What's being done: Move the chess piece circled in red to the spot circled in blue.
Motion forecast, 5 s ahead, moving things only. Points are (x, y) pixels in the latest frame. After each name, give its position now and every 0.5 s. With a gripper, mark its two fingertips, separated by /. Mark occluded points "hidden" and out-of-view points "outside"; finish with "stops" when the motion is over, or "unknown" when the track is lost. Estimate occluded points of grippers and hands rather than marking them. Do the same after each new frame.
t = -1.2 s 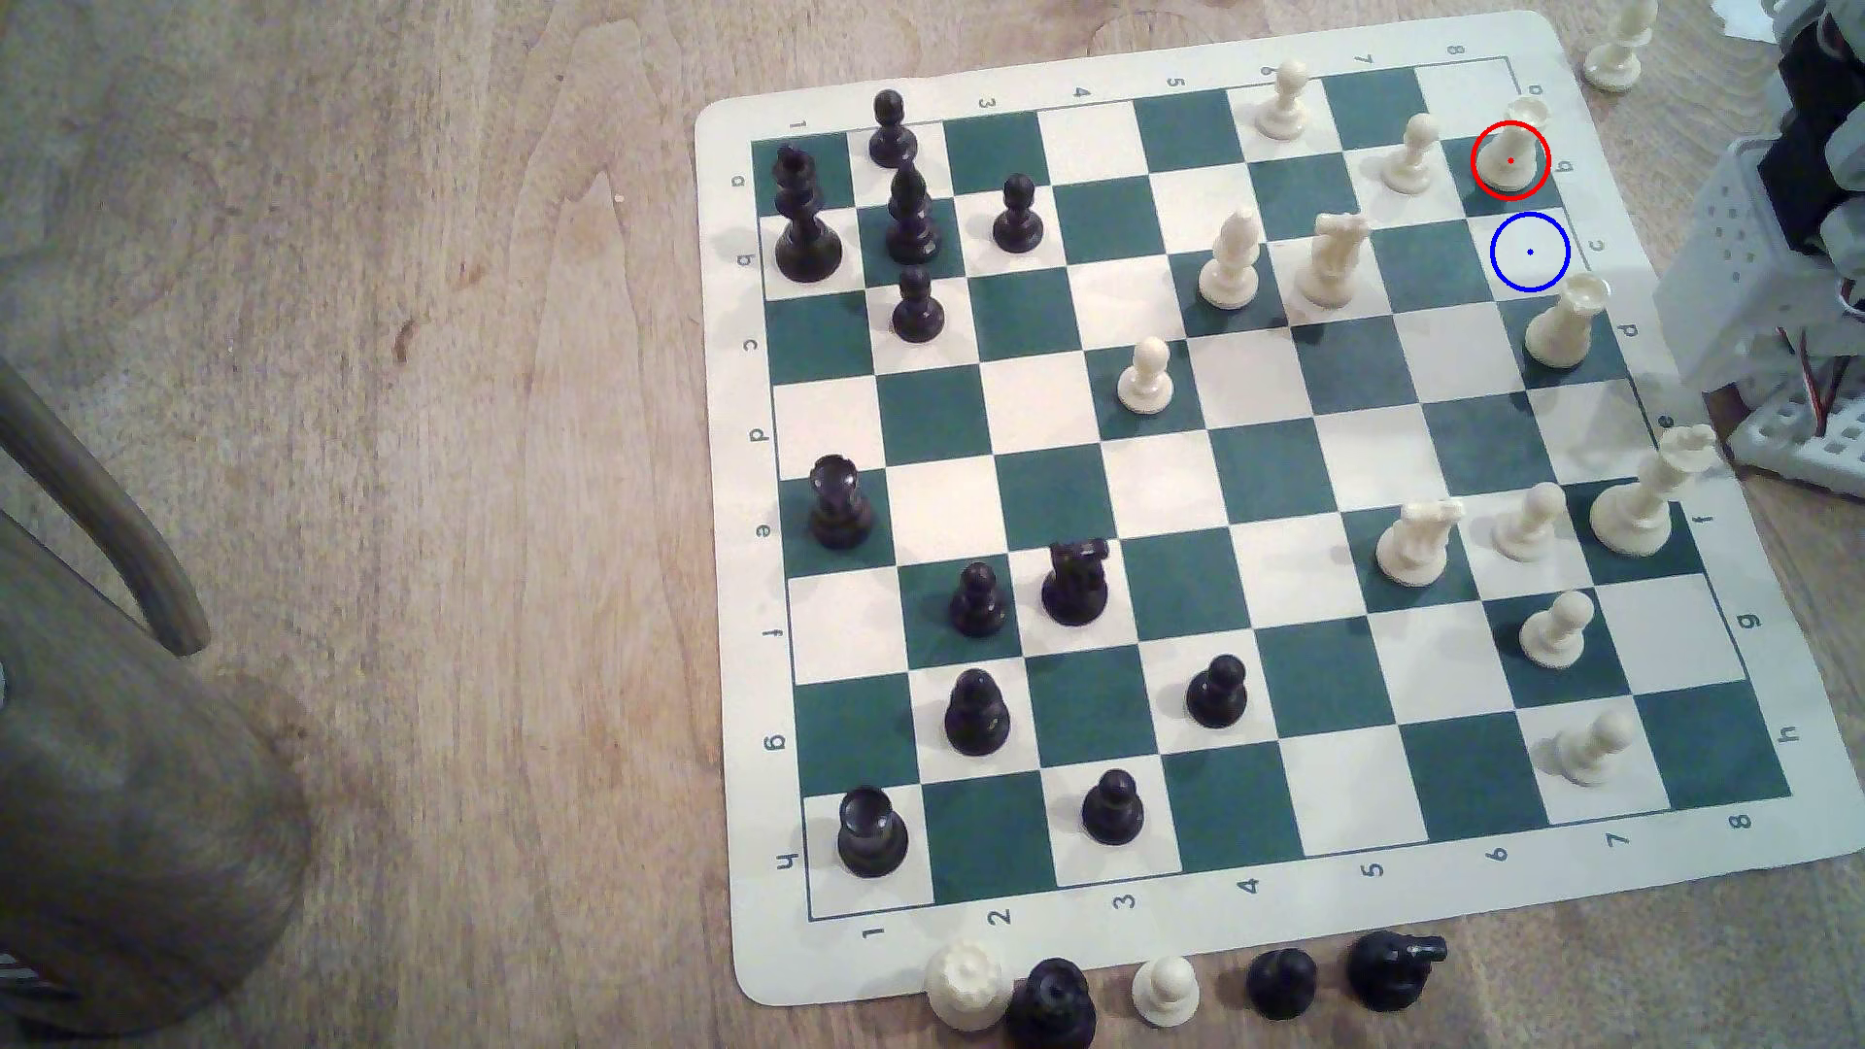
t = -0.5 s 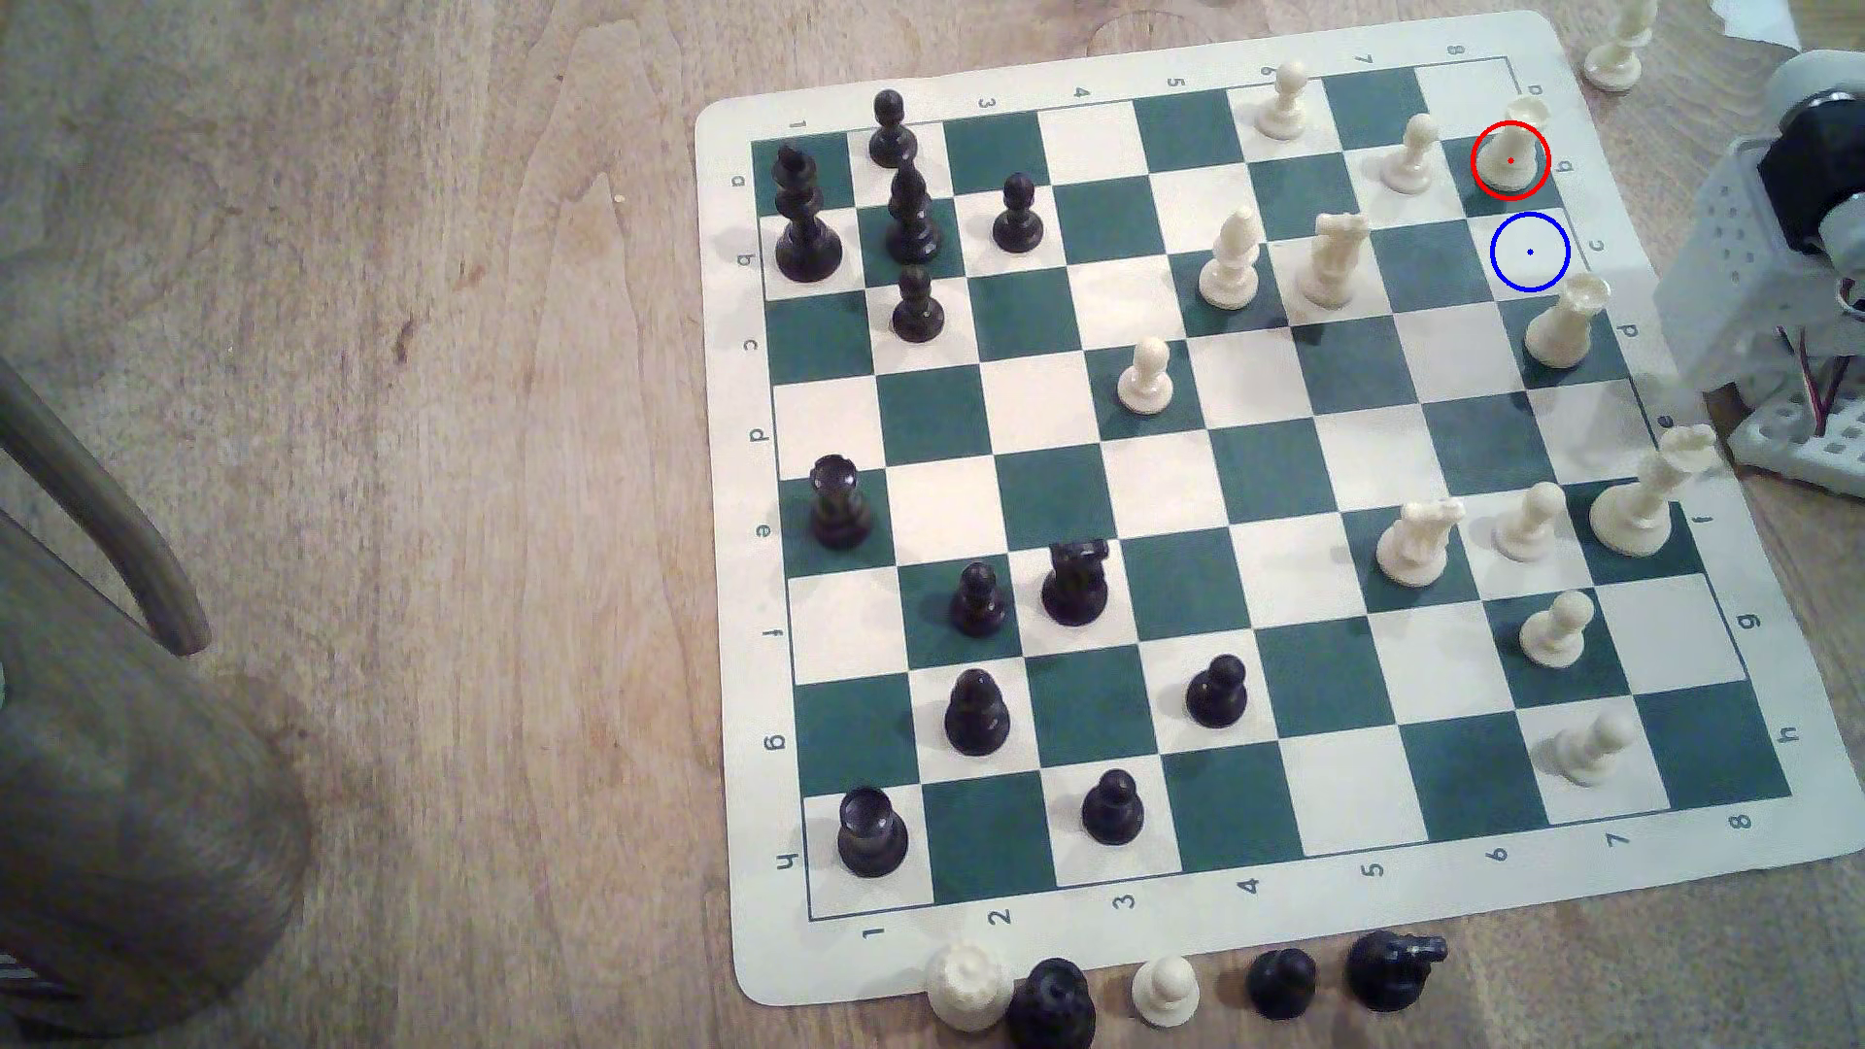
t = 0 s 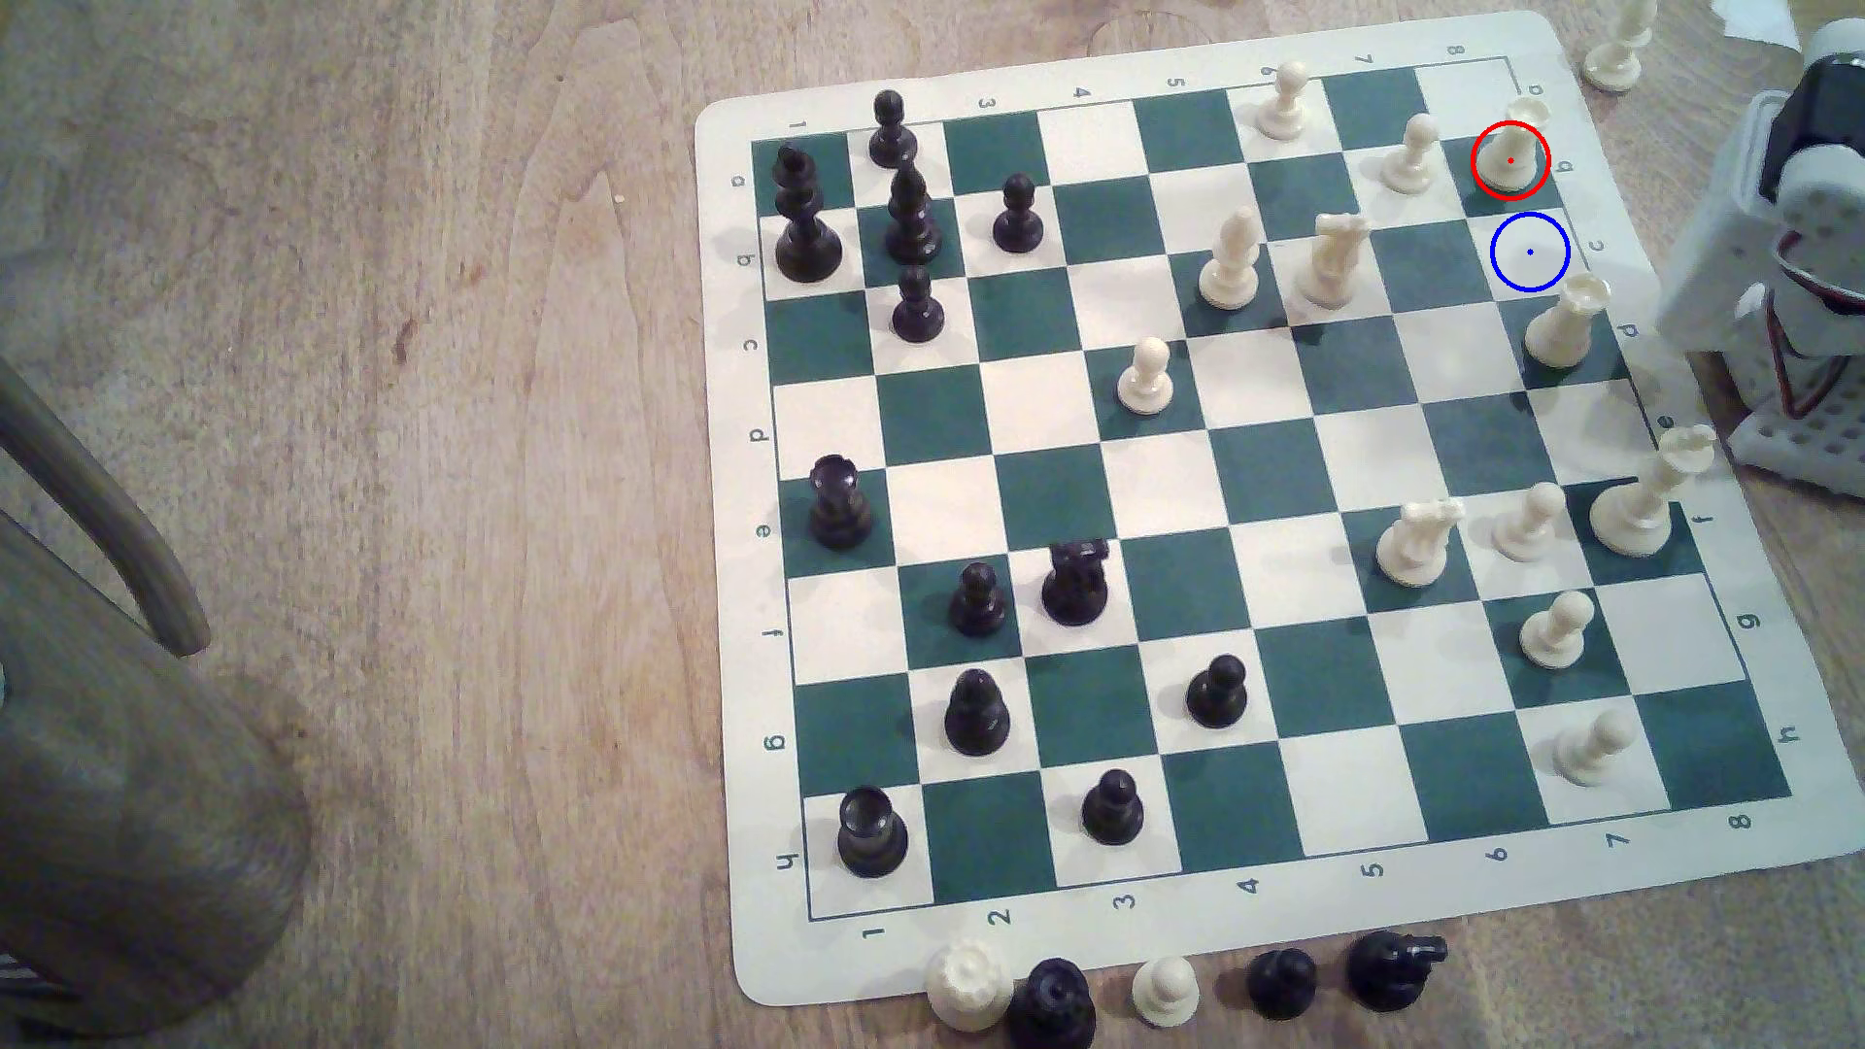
white rook: (1512, 146) (1512, 146) (1512, 146) (1512, 146) (1512, 146) (1512, 146) (1512, 146) (1518, 147) (1546, 133) (1571, 143) (1563, 209)
gripper: outside outside outside (1535, 4)/(1503, 28) (1536, 98)/(1509, 119) (1518, 107)/(1488, 130) (1513, 121)/(1484, 143) (1515, 136)/(1504, 145) (1538, 133)/(1528, 142) (1584, 140)/(1575, 151) (1552, 211)/(1544, 222)

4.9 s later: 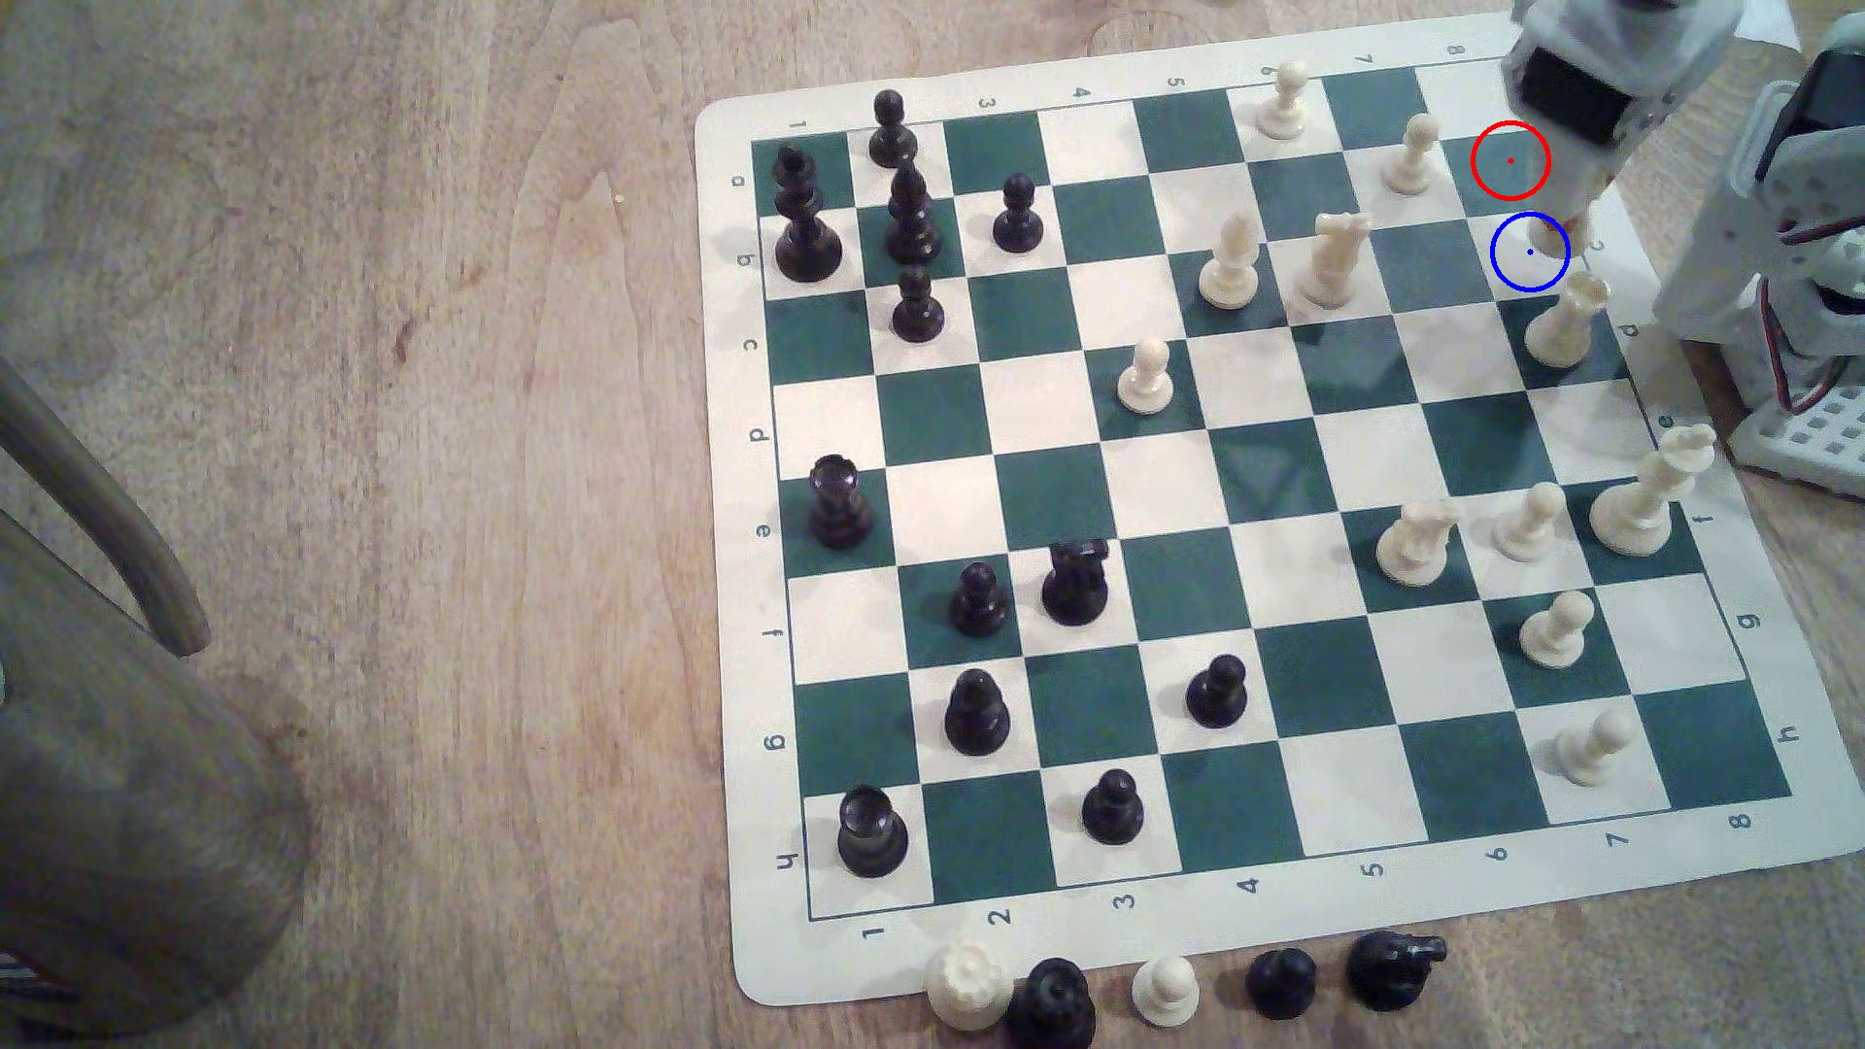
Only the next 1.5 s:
white rook: (1565, 207) (1556, 217) (1546, 228) (1539, 236)
gripper: (1565, 209)/(1556, 220) (1539, 226)/(1531, 237) (1529, 232)/(1520, 244) (1548, 227)/(1521, 260)

